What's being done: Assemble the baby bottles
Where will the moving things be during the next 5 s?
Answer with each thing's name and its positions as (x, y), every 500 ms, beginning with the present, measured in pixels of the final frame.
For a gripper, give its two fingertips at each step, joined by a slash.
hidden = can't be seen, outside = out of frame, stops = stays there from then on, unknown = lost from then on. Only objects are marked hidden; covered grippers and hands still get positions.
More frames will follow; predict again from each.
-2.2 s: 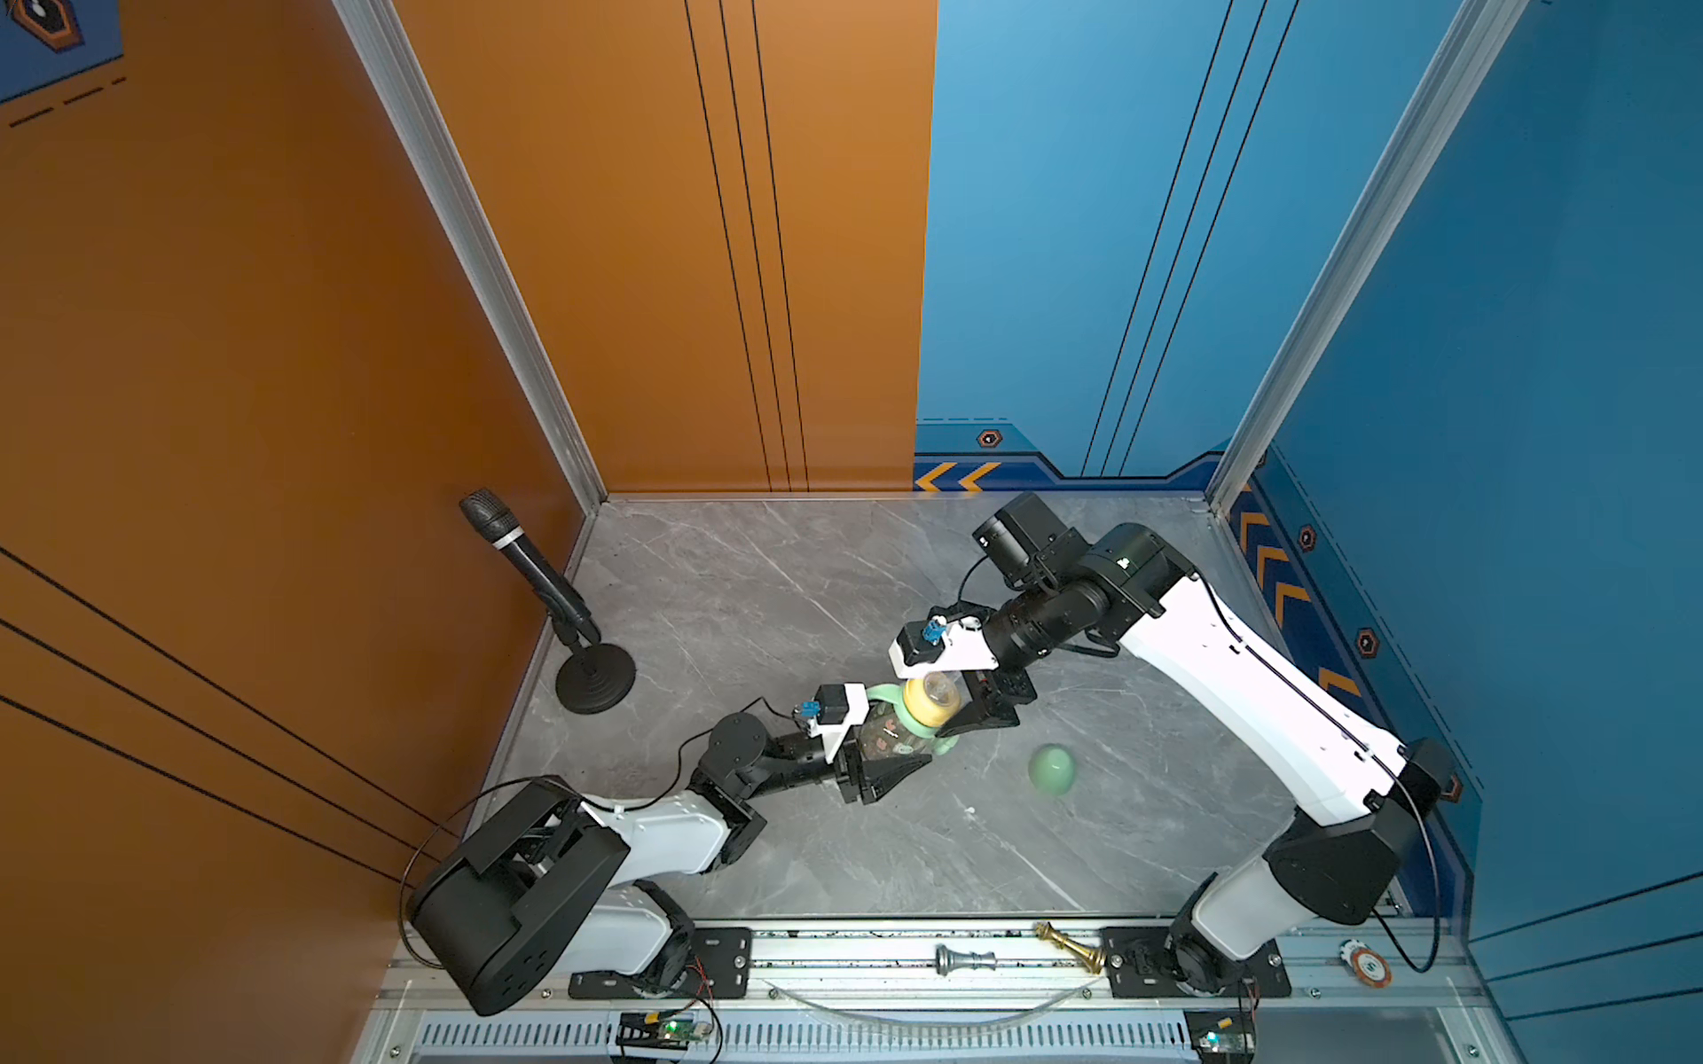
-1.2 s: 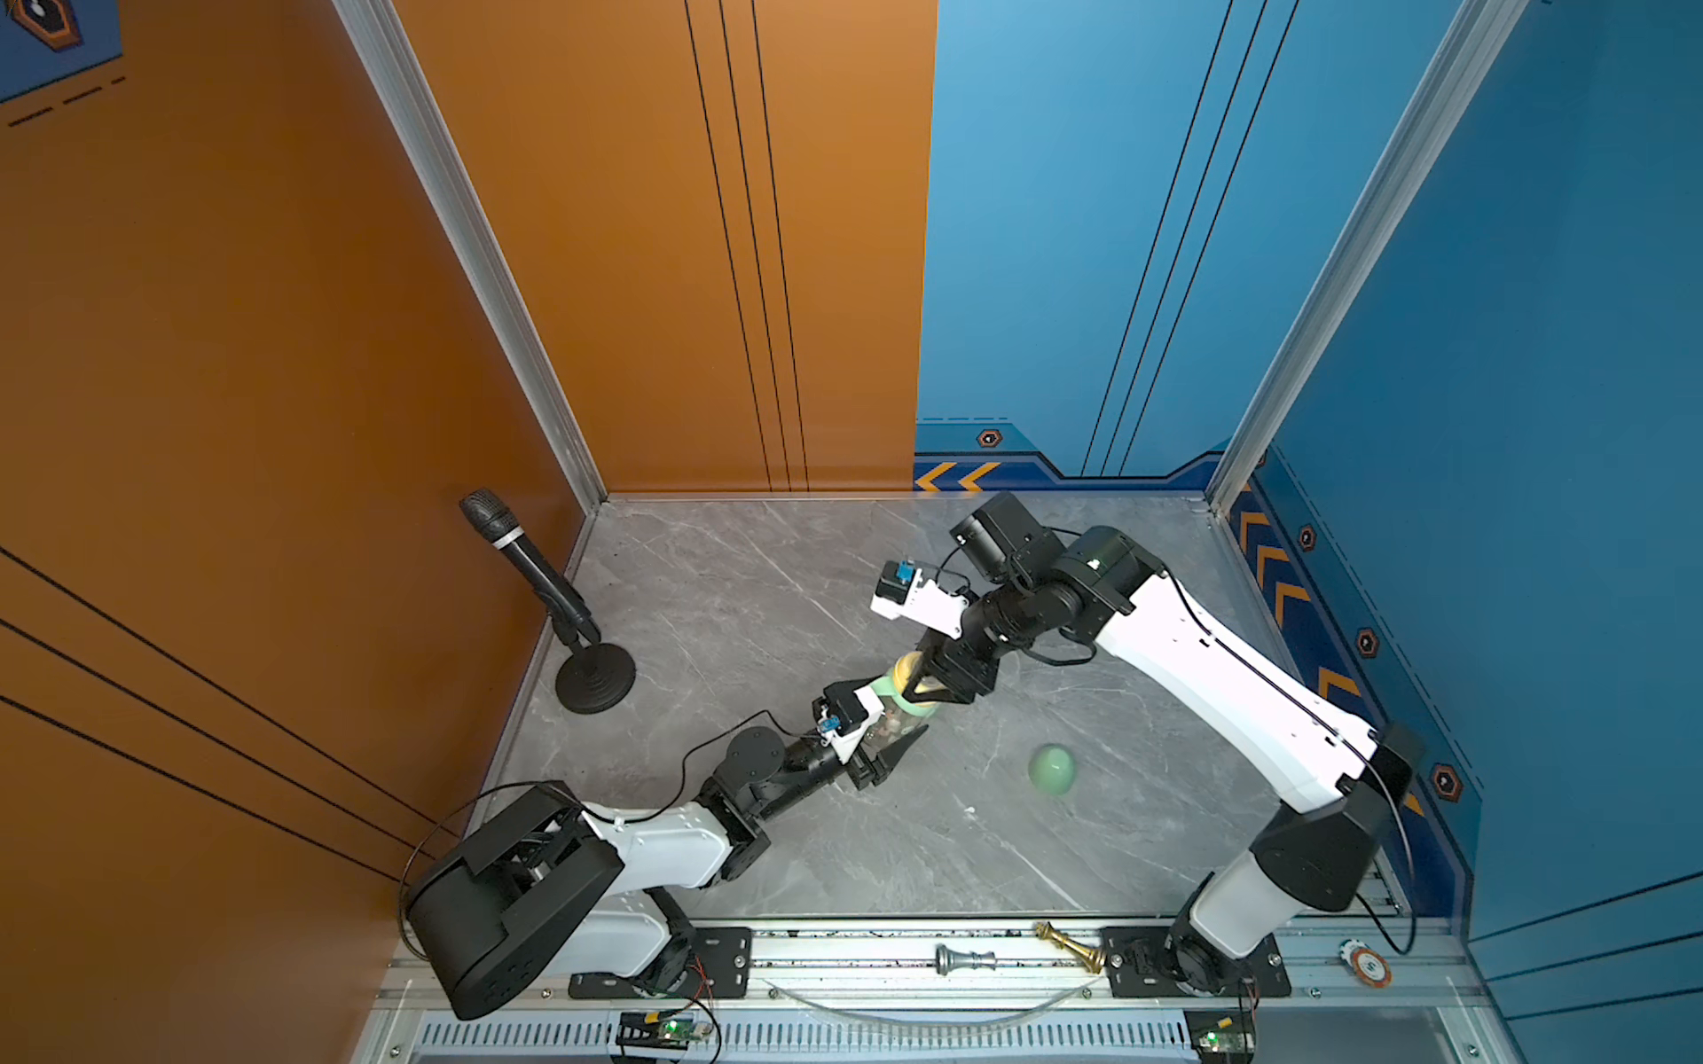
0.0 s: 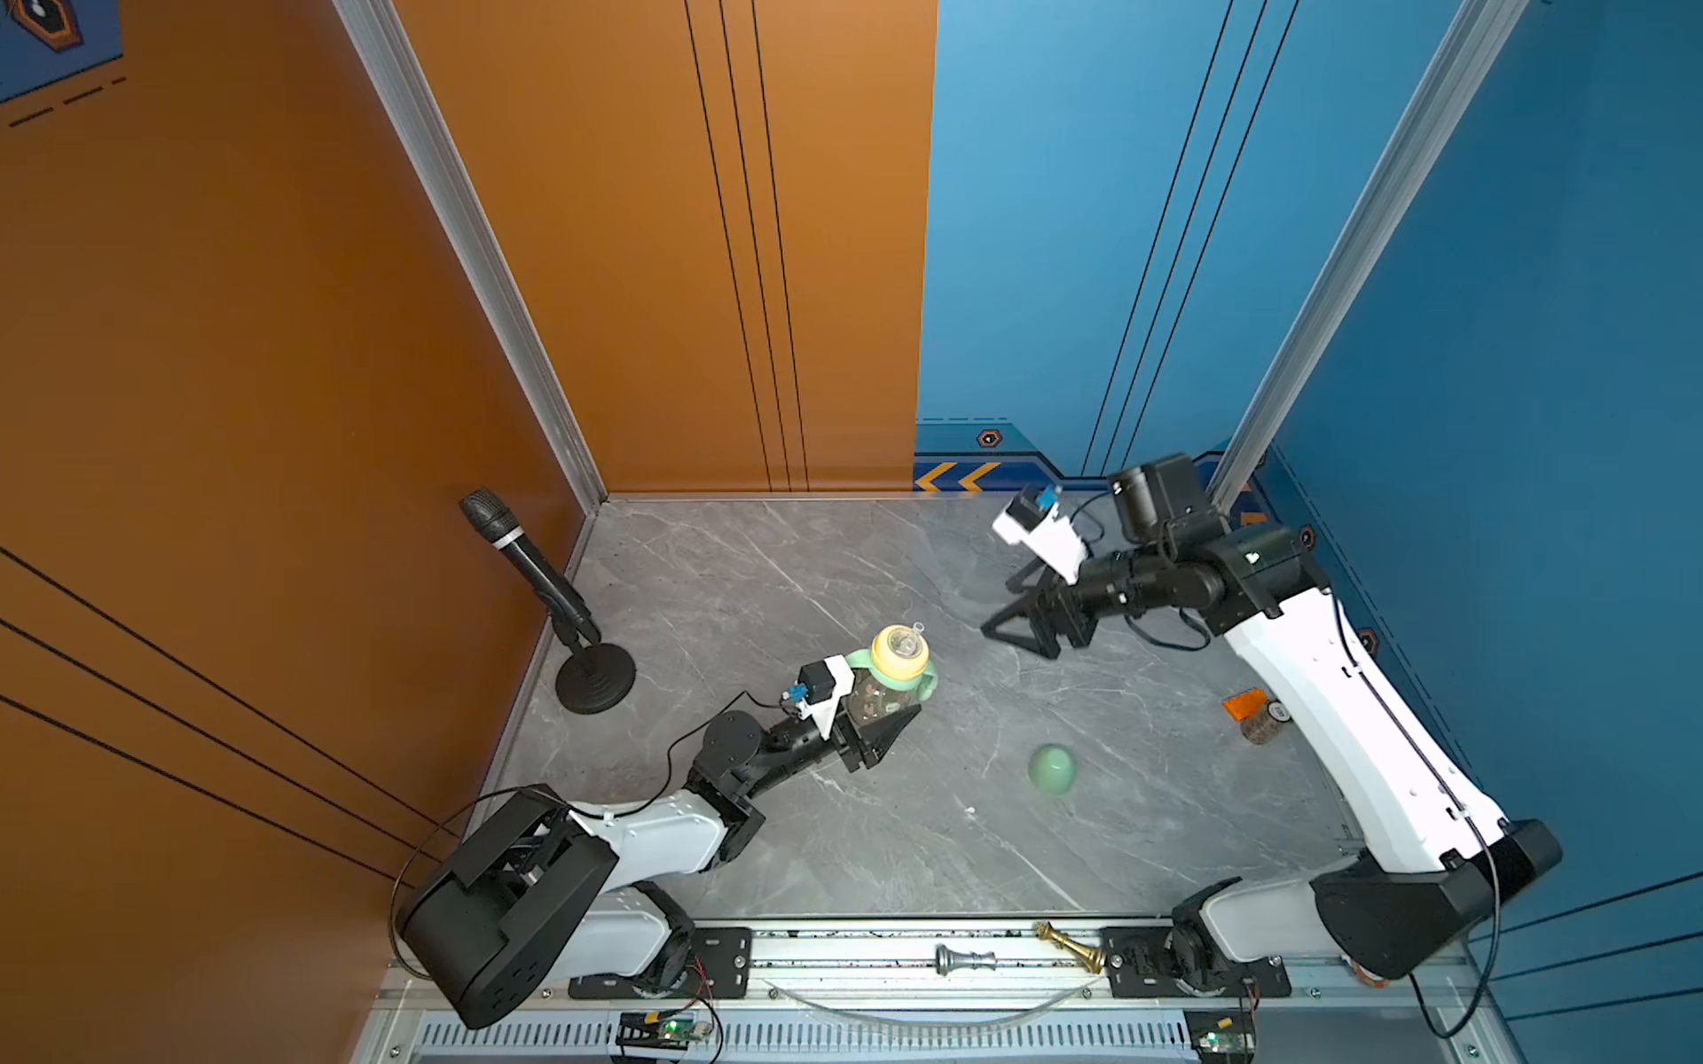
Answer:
clear baby bottle with green handles: (886, 689) (907, 721) (905, 731) (905, 731) (891, 719) (884, 709) (889, 709) (906, 723) (907, 728) (893, 712) (882, 701)
yellow collar with nipple: (899, 652) (926, 689) (934, 702) (934, 702) (920, 690) (913, 679) (918, 679) (936, 696) (939, 701) (927, 683) (916, 669)
robot's left gripper: (889, 659)/(918, 706) (915, 699)/(930, 750) (919, 712)/(932, 766) (918, 714)/(931, 769) (906, 697)/(931, 751) (888, 669)/(924, 713) (884, 670)/(913, 720) (915, 702)/(931, 756) (918, 710)/(932, 765) (905, 688)/(932, 741) (869, 654)/(909, 690)
robot's right gripper: (984, 627)/(1008, 587) (970, 723)/(948, 648) (944, 728)/(921, 662) (939, 736)/(918, 681) (925, 721)/(920, 678) (869, 642)/(893, 643) (977, 568)/(1002, 552) (963, 722)/(944, 646) (946, 735)/(928, 681) (926, 709)/(932, 676) (898, 641)/(931, 649)

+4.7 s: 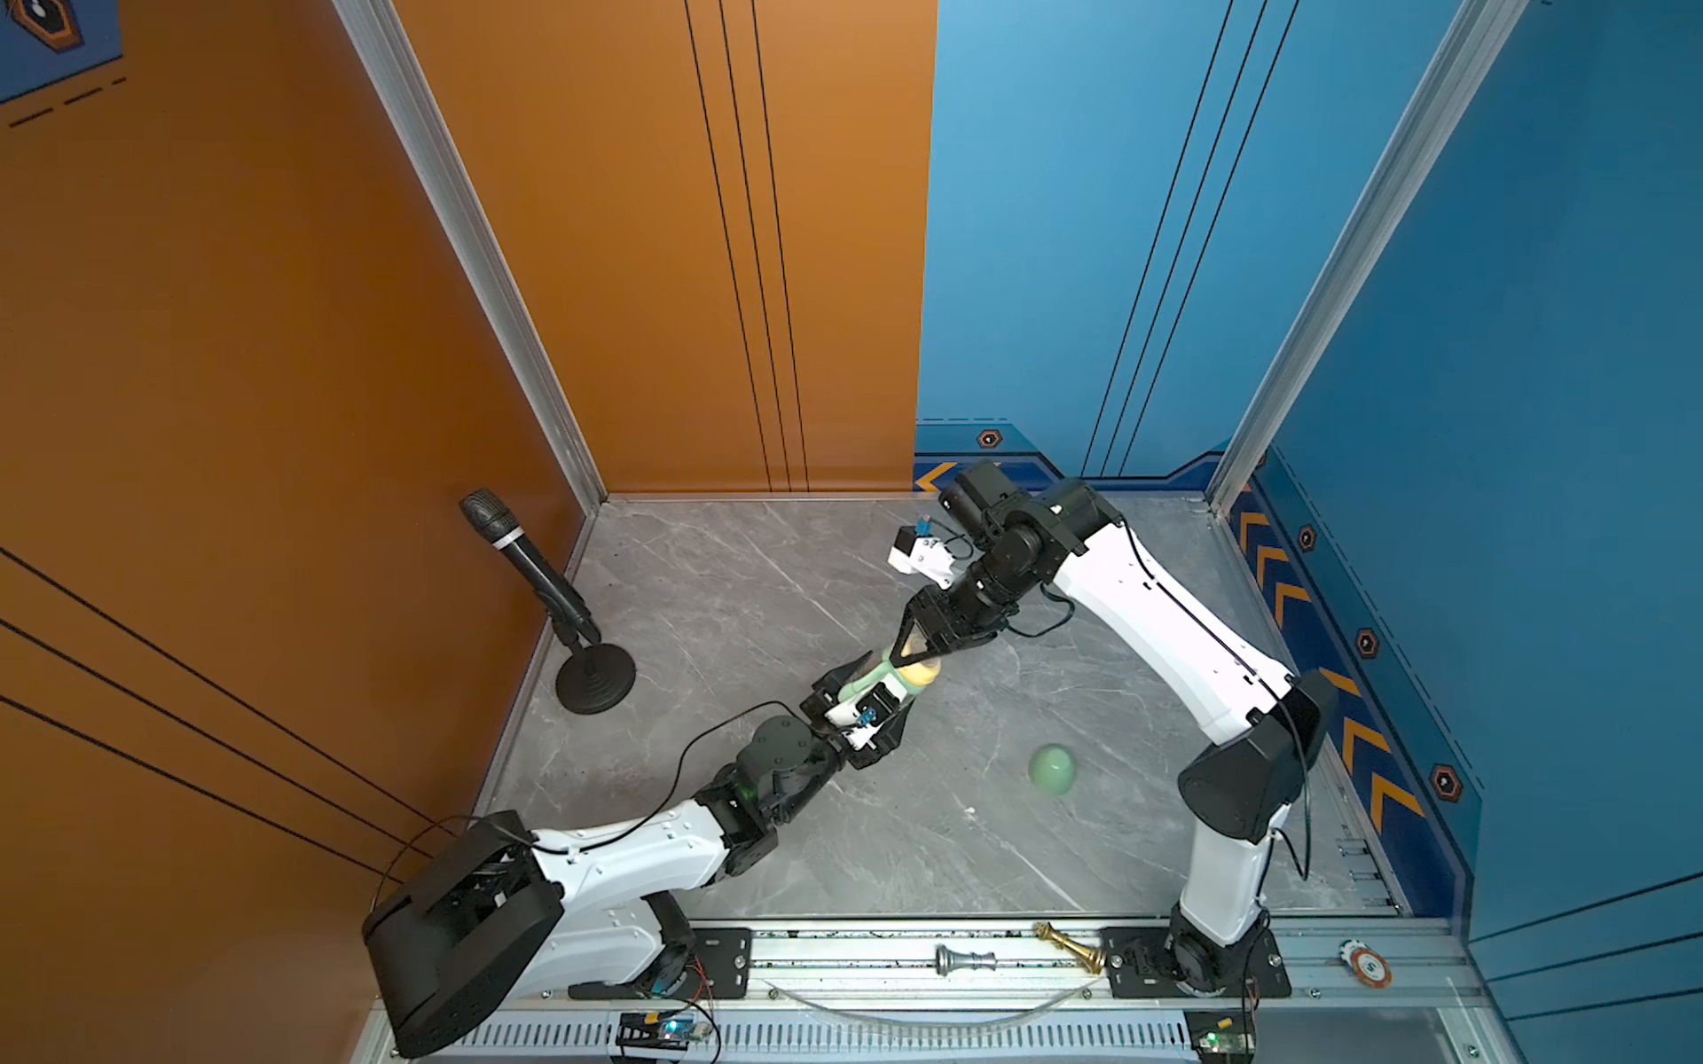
clear baby bottle with green handles: (881, 700) (884, 703) (888, 713) (894, 743) (894, 747) (895, 739) (892, 728) (867, 709) (870, 694) (881, 690) (887, 675)
yellow collar with nipple: (915, 668) (917, 671) (921, 682) (932, 714) (934, 718) (934, 711) (929, 702) (901, 679) (907, 661) (921, 654) (926, 638)
robot's left gripper: (875, 657)/(913, 699) (881, 658)/(919, 698) (894, 691)/(918, 744) (907, 719)/(922, 775) (909, 721)/(923, 778) (909, 723)/(923, 780) (884, 689)/(916, 740) (855, 680)/(891, 725) (876, 665)/(909, 716) (898, 657)/(930, 710) (901, 641)/(934, 693)
robot's right gripper: (898, 658)/(926, 651) (909, 594)/(942, 609) (989, 658)/(1003, 615) (954, 731)/(931, 660) (948, 751)/(922, 687) (937, 744)/(921, 705) (883, 696)/(890, 672) (1052, 553)/(1094, 565) (1006, 695)/(1052, 692) (945, 693)/(961, 675) (938, 683)/(942, 676)

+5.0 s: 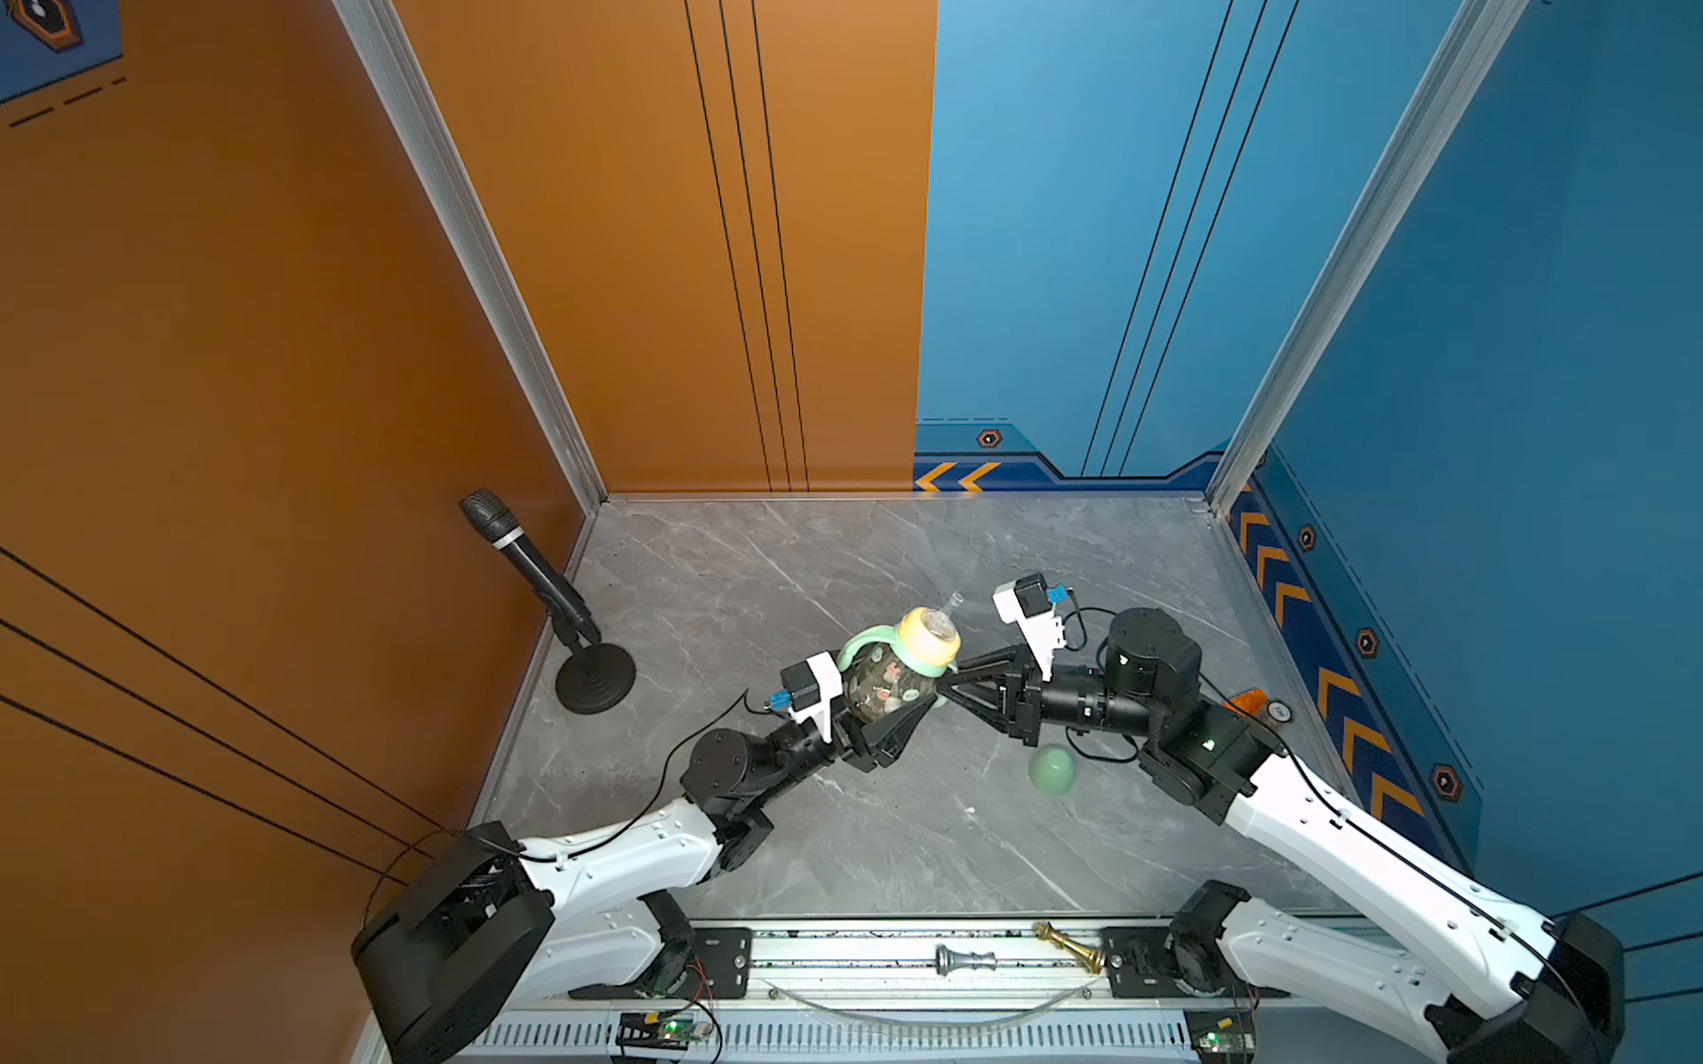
clear baby bottle with green handles: (886, 676) (900, 668) (914, 660) (929, 652) (932, 658) (936, 664) (939, 670) (912, 689) (901, 716) stops
yellow collar with nipple: (926, 638) (933, 630) (940, 622) (947, 614) (948, 622) (949, 630) (950, 638) (920, 658) (913, 689) stops
robot's left gripper: (900, 643)/(933, 696) (907, 636)/(940, 686) (909, 637)/(946, 693) (900, 629)/(939, 689) (926, 632)/(943, 702) (945, 631)/(951, 705) (959, 657)/(962, 712) (930, 659)/(942, 718) (906, 684)/(933, 744) (897, 685)/(926, 743) (892, 686)/(923, 743)
robot's right gripper: (938, 685)/(942, 676) (950, 679)/(953, 674) (960, 678)/(964, 672) (974, 674)/(978, 668) (982, 687)/(985, 680) (988, 700)/(991, 693) (987, 699)/(989, 692) (1012, 662)/(1048, 628) (1030, 747)/(1087, 741) (1034, 765)/(1084, 761) (1038, 758)/(1072, 755)

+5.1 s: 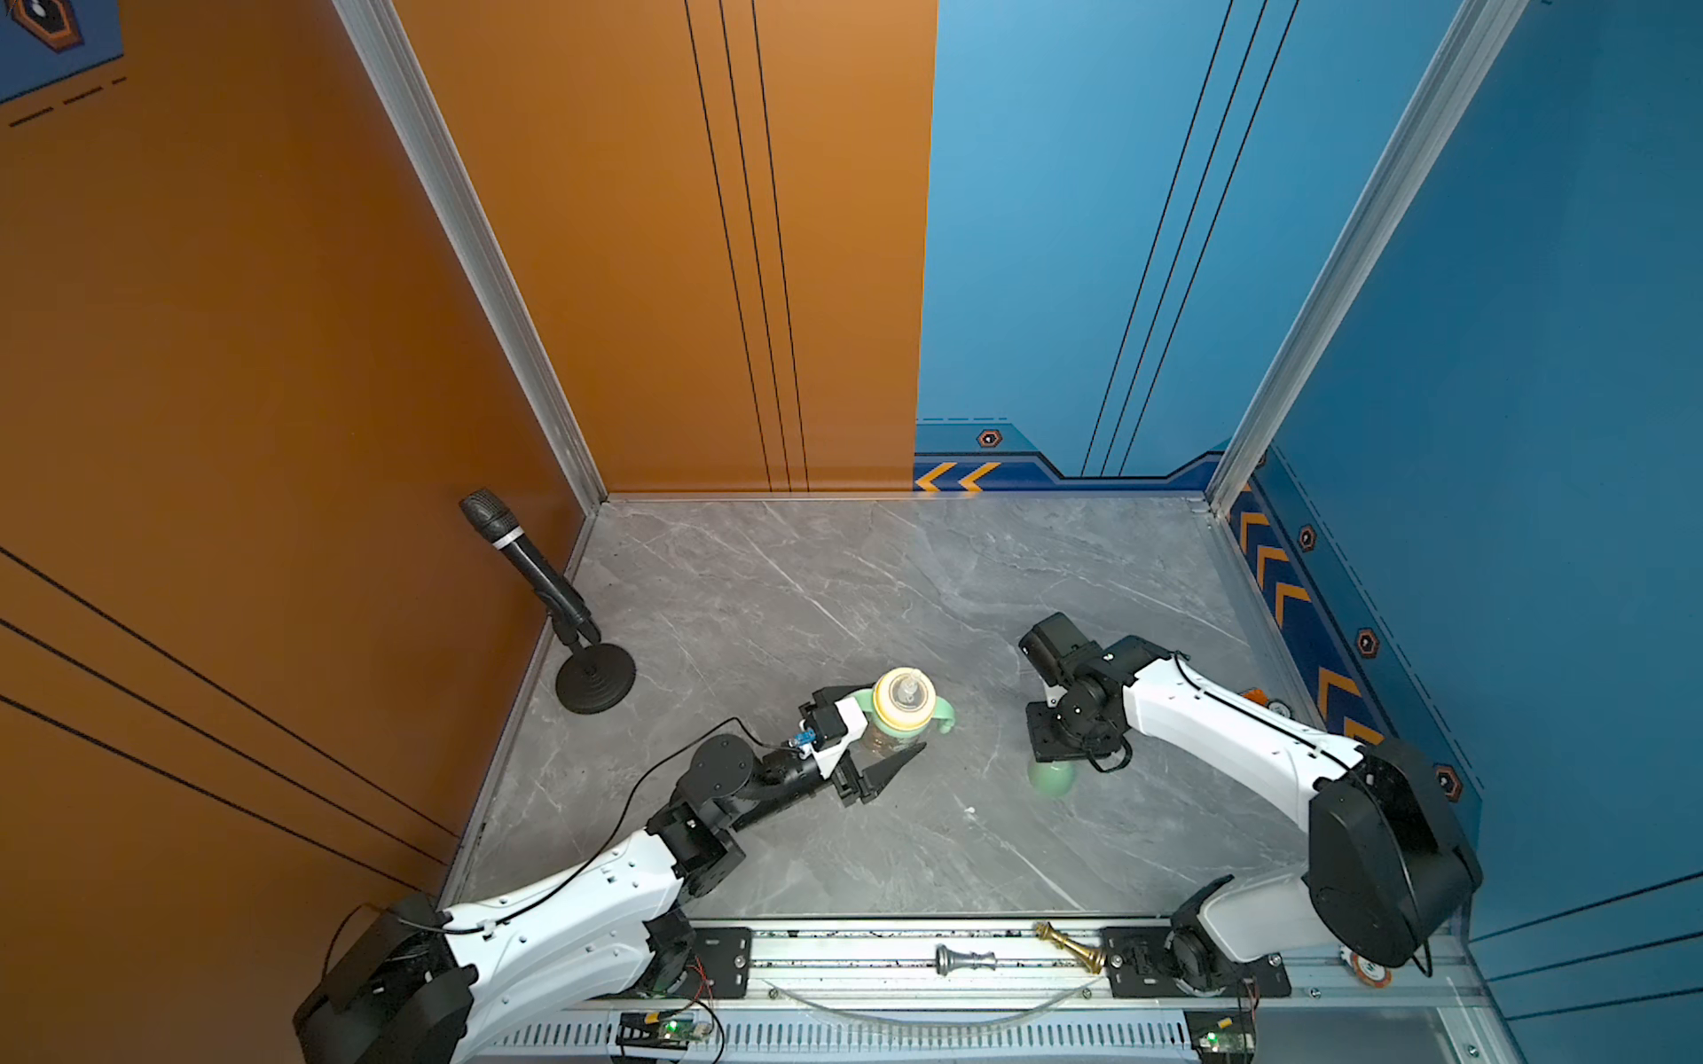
yellow collar with nipple: (902, 697) (902, 697) (902, 697) (905, 691) (918, 685) (929, 688) (938, 700) (942, 707) (942, 709) (942, 712) (929, 698)
green dome cap: (1051, 769) (1051, 769) (1051, 769) (1045, 702) (1005, 654) (977, 668) (966, 683) (958, 690) (953, 697) (948, 704) (935, 684)
robot's left gripper: (892, 686)/(923, 743) (890, 685)/(922, 741) (888, 685)/(920, 741) (888, 685)/(919, 740) (901, 673)/(932, 727) (913, 678)/(940, 734) (919, 684)/(945, 741) (923, 697)/(945, 755) (923, 696)/(945, 752) (927, 701)/(948, 758) (918, 679)/(943, 731)
robot's right gripper: (1037, 751)/(1069, 749) (1028, 768)/(1074, 765) (1030, 776)/(1074, 772) (1037, 750)/(1071, 747) (1008, 654)/(1031, 645) (977, 677)/(996, 664) (965, 690)/(987, 678) (958, 708)/(979, 687) (958, 714)/(980, 691) (949, 718)/(972, 693) (935, 732)/(957, 705)

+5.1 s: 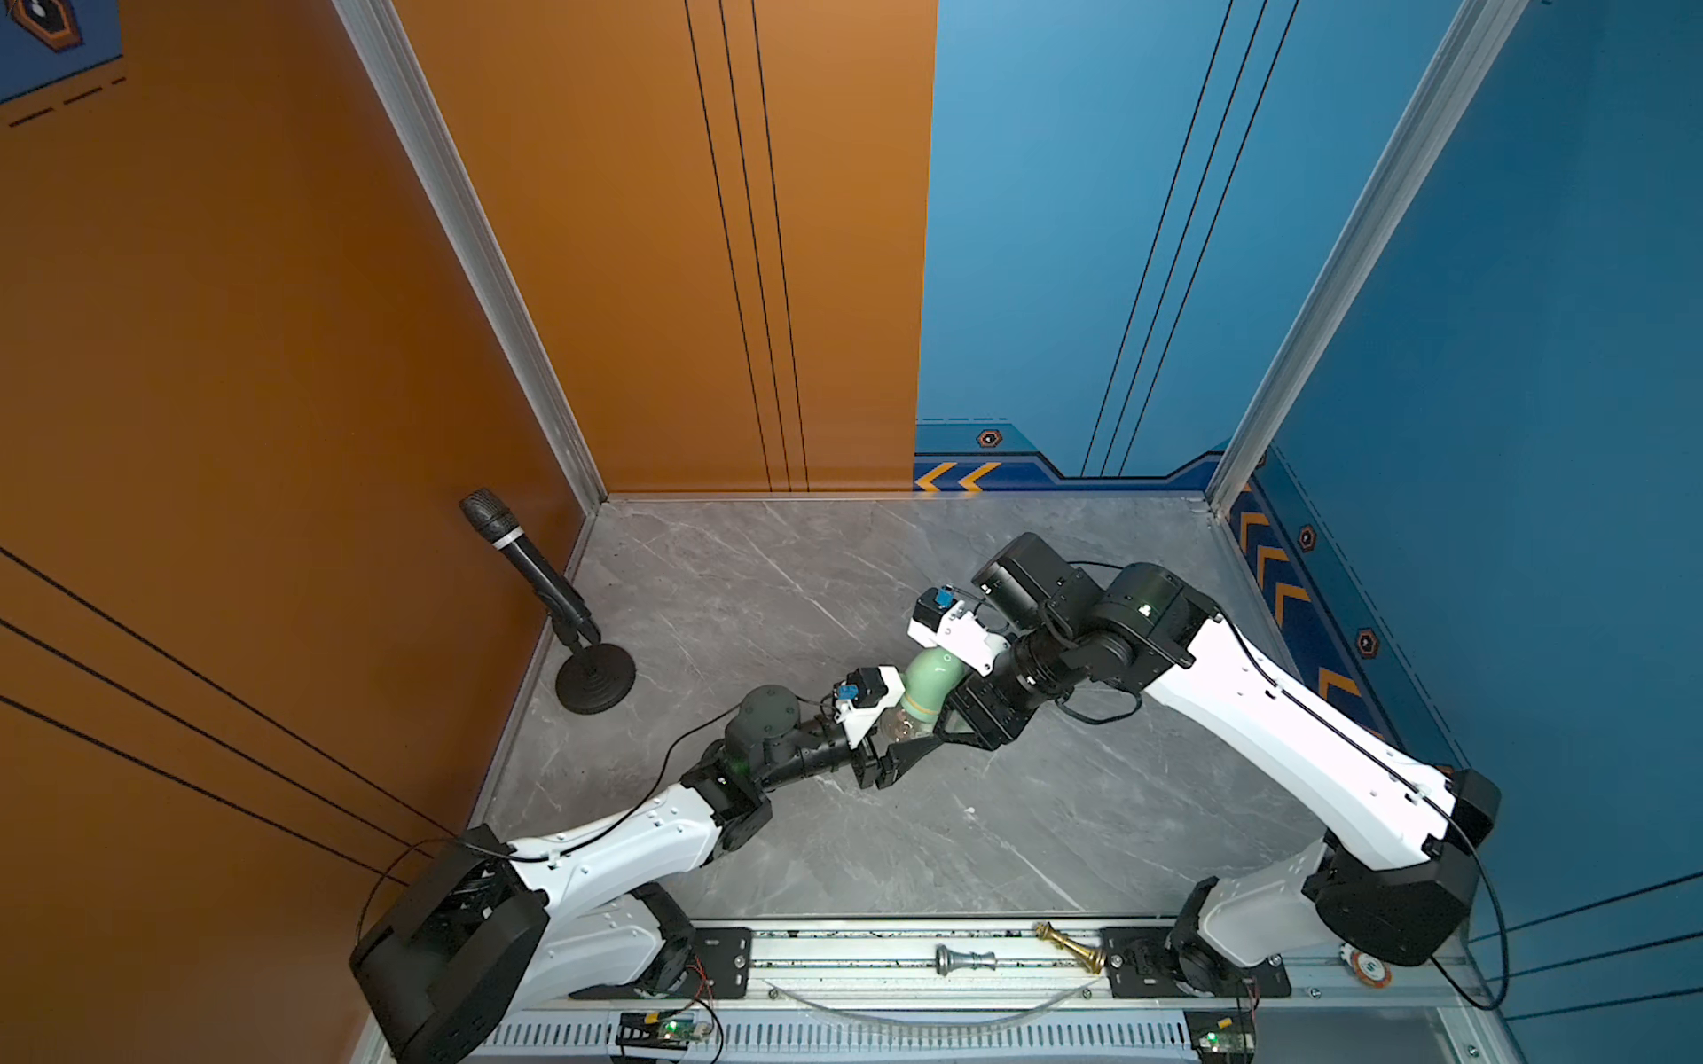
clear baby bottle with green handles: (910, 718) (913, 700) (917, 691) (923, 685) (933, 691) (939, 686) (953, 677) (959, 683) stops
yellow collar with nipple: (926, 694) (923, 673) (926, 663) (931, 656) (941, 663) (949, 655) (957, 649) (959, 659) (954, 668) stops
green dome cap: (931, 678) (926, 660) (927, 649) (931, 643) (943, 650) (950, 642) (957, 635) (959, 649) (954, 660) stops
robot's left gripper: (920, 684)/(944, 736) (920, 661)/(947, 715) (928, 660)/(953, 715) (932, 660)/(957, 712) (942, 661)/(965, 717) (955, 662)/(974, 716) (926, 654)/(962, 722) (817, 626)/(882, 676) (806, 640)/(872, 690) (791, 639)/(861, 684) (633, 652)/(707, 639)
robot's right gripper: (937, 738)/(959, 711) (956, 723)/(987, 688) (964, 700)/(977, 681) (979, 691)/(980, 688) (974, 698)/(980, 685) (986, 697)/(988, 688) (996, 686)/(1000, 680) (984, 713)/(990, 708) (968, 703)/(977, 699) (962, 702)/(1022, 678) (1180, 664)/(1246, 703)

